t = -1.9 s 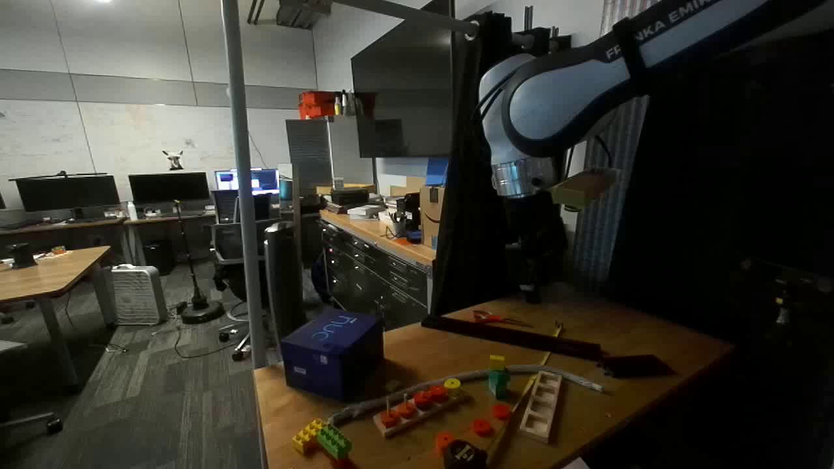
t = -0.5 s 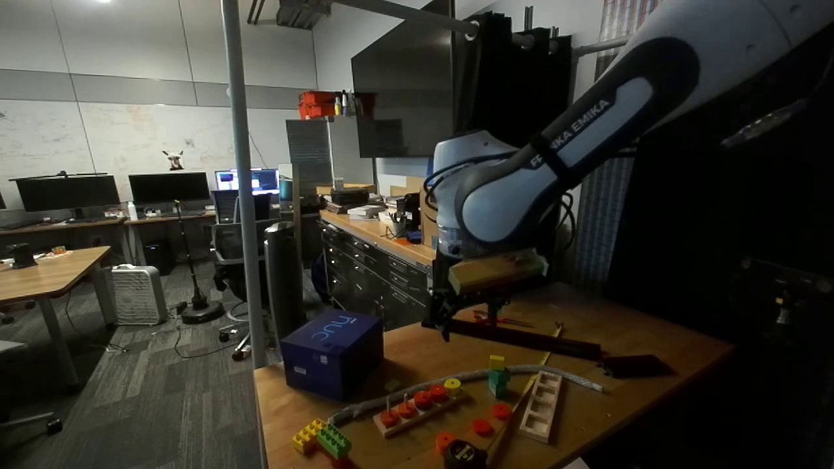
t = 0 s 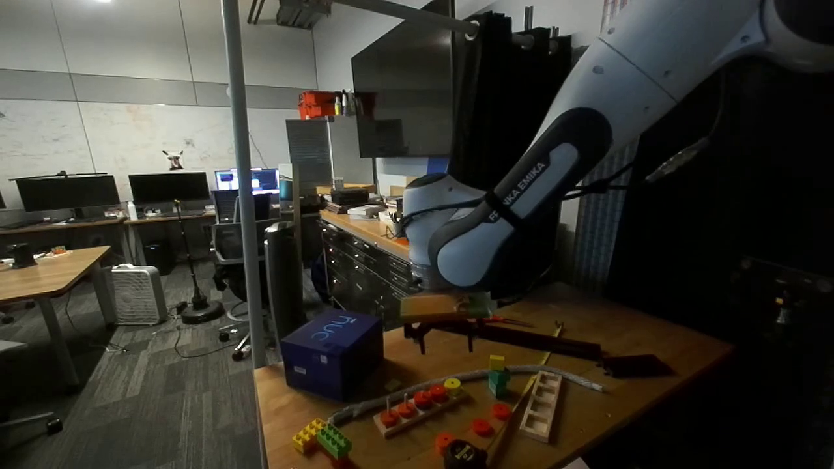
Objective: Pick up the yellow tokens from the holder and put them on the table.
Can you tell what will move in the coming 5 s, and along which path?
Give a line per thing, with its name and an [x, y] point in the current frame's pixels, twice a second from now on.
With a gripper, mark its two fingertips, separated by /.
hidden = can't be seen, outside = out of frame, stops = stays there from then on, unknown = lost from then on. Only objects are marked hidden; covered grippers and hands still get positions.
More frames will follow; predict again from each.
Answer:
gripper: [469, 347]/[425, 350] [451, 342]/[416, 334] [458, 342]/[431, 325] [460, 361]/[440, 340] [455, 377]/[437, 353] [454, 383]/[437, 359] [454, 385]/[437, 361] [458, 387]/[441, 364] [460, 390]/[443, 367] stops

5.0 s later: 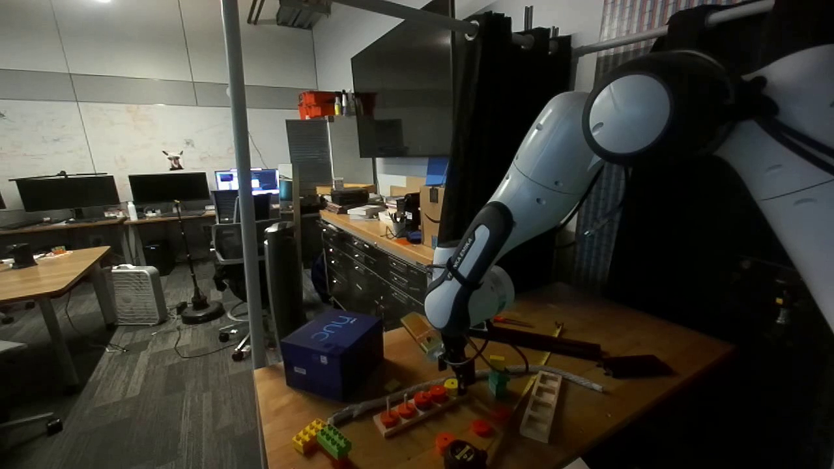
yellow round token: [452, 384] [452, 384] [448, 380] [446, 377] [443, 371] [447, 381] [448, 392] [447, 402] [447, 412] stops
yellow round token: [452, 390] [452, 390] [448, 386] [446, 382] [443, 376] [447, 387] [451, 399] [454, 412] [457, 422] stops
gripper: [462, 393]/[443, 370] [461, 392]/[445, 373] [457, 390]/[448, 380] [455, 388]/[446, 378] [451, 379]/[442, 370] [457, 383]/[446, 374] [462, 410]/[447, 402] [464, 411]/[448, 404] [474, 413]/[441, 400] [475, 413]/[437, 400] [485, 358]/[441, 360]

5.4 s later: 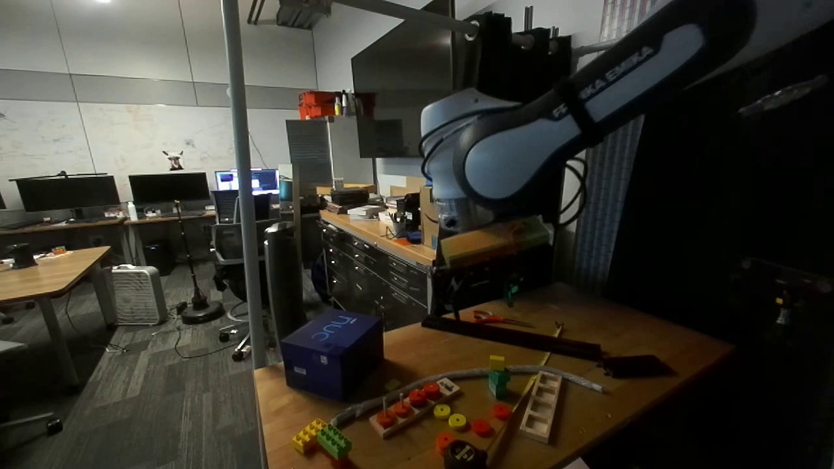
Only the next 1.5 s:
gripper: [506, 304]/[458, 318] [569, 232]/[521, 255] [654, 183]/[616, 194] [695, 201]/[659, 206]

